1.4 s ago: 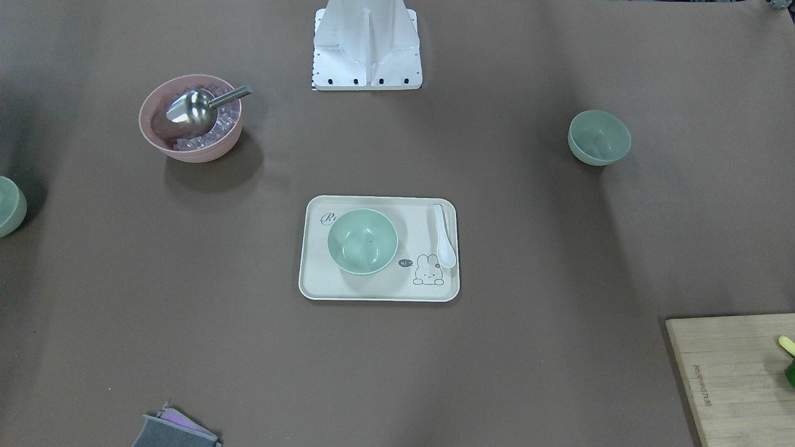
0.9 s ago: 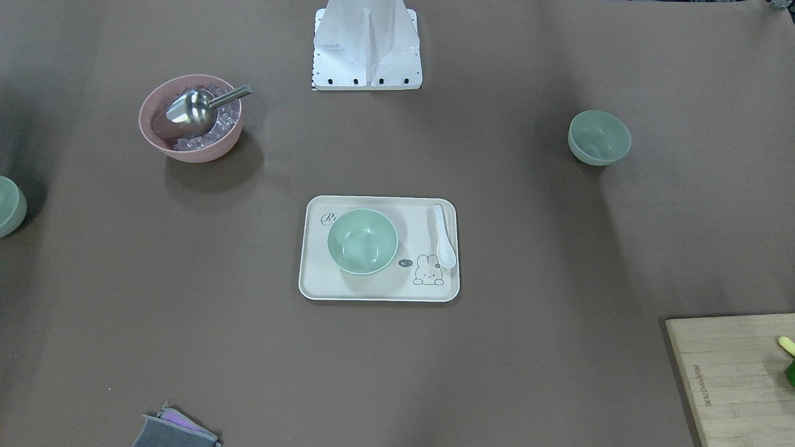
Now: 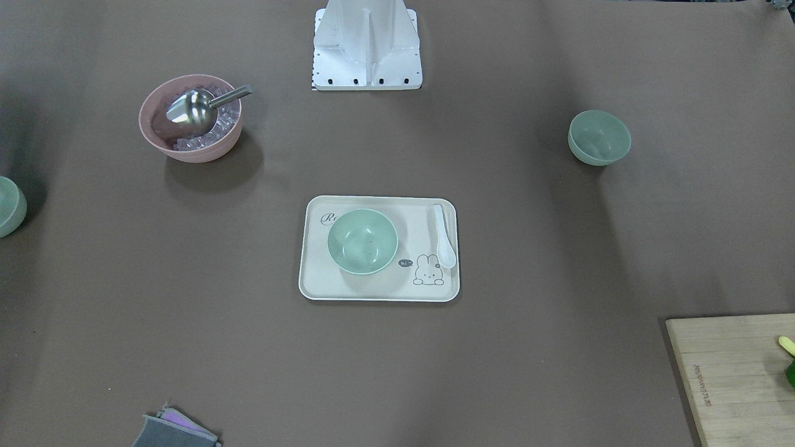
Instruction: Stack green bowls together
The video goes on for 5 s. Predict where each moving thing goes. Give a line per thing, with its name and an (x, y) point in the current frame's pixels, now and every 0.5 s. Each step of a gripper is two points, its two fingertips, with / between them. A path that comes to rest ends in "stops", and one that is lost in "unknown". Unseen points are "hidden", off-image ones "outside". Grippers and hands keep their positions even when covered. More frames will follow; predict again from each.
green bowl: (0, 207) (0, 207) (0, 207) (0, 207) (0, 207) (1, 212) (13, 225) (52, 241) (159, 247) (242, 245) (292, 241)
robot's left gripper: outside outside outside/(787, 169) (781, 193)/(739, 186) (770, 197)/(729, 190) (768, 197)/(727, 190) (738, 198)/(698, 192) (667, 199)/(629, 195) (656, 157)/(620, 152) (643, 145)/(610, 140) (621, 141)/(610, 140)
robot's right gripper: outside outside outside outside outside outside outside (21, 250)/(18, 250) (134, 252)/(132, 252) (225, 245)/(222, 245) (269, 248)/(267, 248)

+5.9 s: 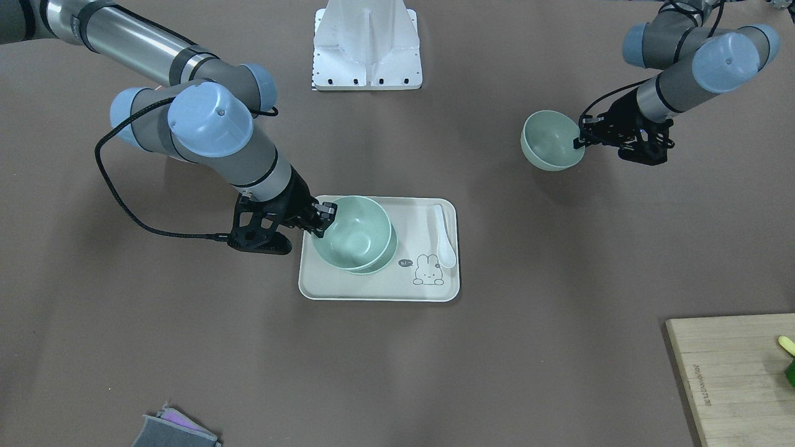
green bowl: (553, 140) (545, 151) (508, 171) (448, 198) (388, 224) (368, 233) stops
robot's left gripper: (576, 147)/(575, 147) (573, 156)/(571, 155) (541, 172)/(539, 172) (467, 210)/(465, 211) (418, 230)/(416, 230) (396, 228)/(394, 228) (410, 230)/(389, 230) (485, 221)/(442, 220) (636, 214)/(592, 206) (780, 210)/(732, 193) outside
robot's right gripper: (323, 235)/(321, 235) (338, 234)/(335, 234) (341, 230)/(314, 229) (253, 241)/(209, 239) (102, 249)/(57, 251) (39, 243)/outside (35, 244)/outside (24, 247)/outside outside outside outside

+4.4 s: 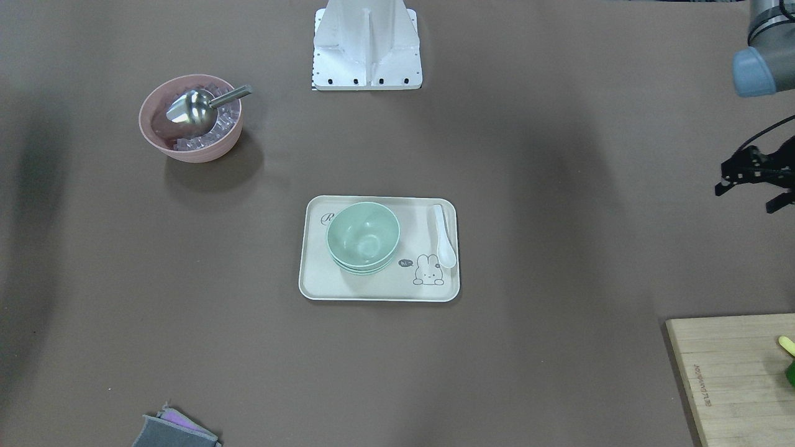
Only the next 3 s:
robot's left gripper: (764, 210)/(716, 194) outside outside outside outside outside outside

